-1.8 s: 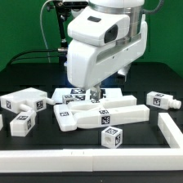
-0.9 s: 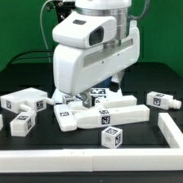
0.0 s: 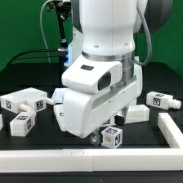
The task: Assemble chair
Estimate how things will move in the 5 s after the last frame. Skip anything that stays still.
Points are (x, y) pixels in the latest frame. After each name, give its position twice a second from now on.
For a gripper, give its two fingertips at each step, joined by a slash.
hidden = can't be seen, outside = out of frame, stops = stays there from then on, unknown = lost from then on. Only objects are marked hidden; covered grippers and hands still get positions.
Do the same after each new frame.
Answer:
white cube nut: (112, 137) (112, 137) (93, 104) (88, 85) (86, 81) (86, 86) (88, 95) (89, 99) stops
gripper: (98, 139)/(117, 124) (102, 144)/(118, 131) (89, 112)/(98, 107) (80, 86)/(90, 82) (80, 82)/(89, 79) (79, 82)/(89, 80) (83, 96)/(92, 93) (83, 100)/(93, 97) (66, 83)/(86, 75) (57, 80)/(77, 73) (31, 93)/(52, 83)

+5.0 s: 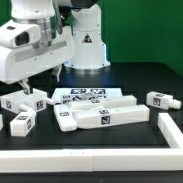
white chair seat with pegs: (26, 101) (26, 101) (26, 101) (26, 101) (26, 101) (28, 95) (41, 84) (68, 80) (84, 90) (99, 102) (112, 118)
gripper: (31, 93)/(52, 83) (27, 102)/(49, 92) (24, 113)/(45, 102) (21, 116)/(42, 105) (24, 116)/(39, 108) (30, 112)/(34, 110) (32, 89)/(37, 88) (56, 91)/(61, 90) (57, 94)/(62, 93) (83, 111)/(90, 110) (93, 123)/(99, 122)

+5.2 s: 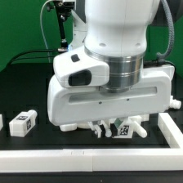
white chair seat with pegs: (118, 124) (131, 132) (125, 126) (122, 126) (125, 124) stops
white chair backrest: (99, 113) (99, 113) (98, 110) stops
gripper: (103, 135)/(109, 134) (118, 144)/(124, 144) (114, 140)/(120, 139) (105, 139)/(120, 137) (93, 136)/(126, 133) (97, 135)/(131, 132) (107, 129)/(138, 123) (102, 110)/(133, 106) (104, 114)/(135, 110) (110, 117)/(142, 112) (107, 119)/(139, 115)

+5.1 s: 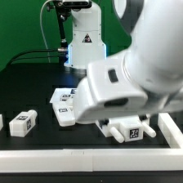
white chair seat with pegs: (125, 124) (125, 124) (125, 124) (125, 124) (124, 123) (124, 121) (121, 120) (119, 118) (124, 113) (132, 110) (139, 118)
white chair backrest: (97, 109) (97, 109) (97, 109) (97, 109) (97, 109) (95, 107) (93, 106) (92, 105) stops
gripper: (106, 121)/(138, 117) (107, 132)/(139, 128) (100, 145)/(133, 140) (99, 145)/(131, 139) (96, 138)/(127, 139) (95, 135)/(127, 137) (100, 134)/(121, 135) (108, 135)/(113, 135) (109, 120)/(115, 120) (117, 86)/(124, 87) (123, 94)/(129, 93)

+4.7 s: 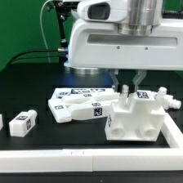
white chair seat with pegs: (136, 117) (141, 120) (144, 122) (145, 125) (146, 126) (146, 126) (146, 126) (146, 126) (146, 126) (144, 125) (140, 122)
gripper: (121, 92)/(127, 92) (121, 87)/(128, 87) (125, 97)/(132, 97) (125, 100)/(135, 99) (114, 104)/(149, 102) (111, 106)/(150, 104) (112, 118)/(151, 116) (108, 132)/(146, 130) (101, 140)/(138, 138) (109, 140)/(130, 139) (119, 139)/(121, 139)

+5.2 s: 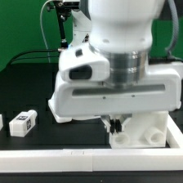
white chair seat with pegs: (138, 121) (129, 111) (132, 126) (146, 138) (148, 138) stops
gripper: (114, 132)/(116, 132) (103, 115)/(105, 115) (104, 129)/(105, 129) (116, 140)/(118, 140) (119, 140)/(120, 140) (103, 127)/(130, 125) (98, 126)/(133, 125) (98, 126)/(133, 125) (89, 118)/(124, 116) (78, 104)/(114, 102) (45, 109)/(79, 108)

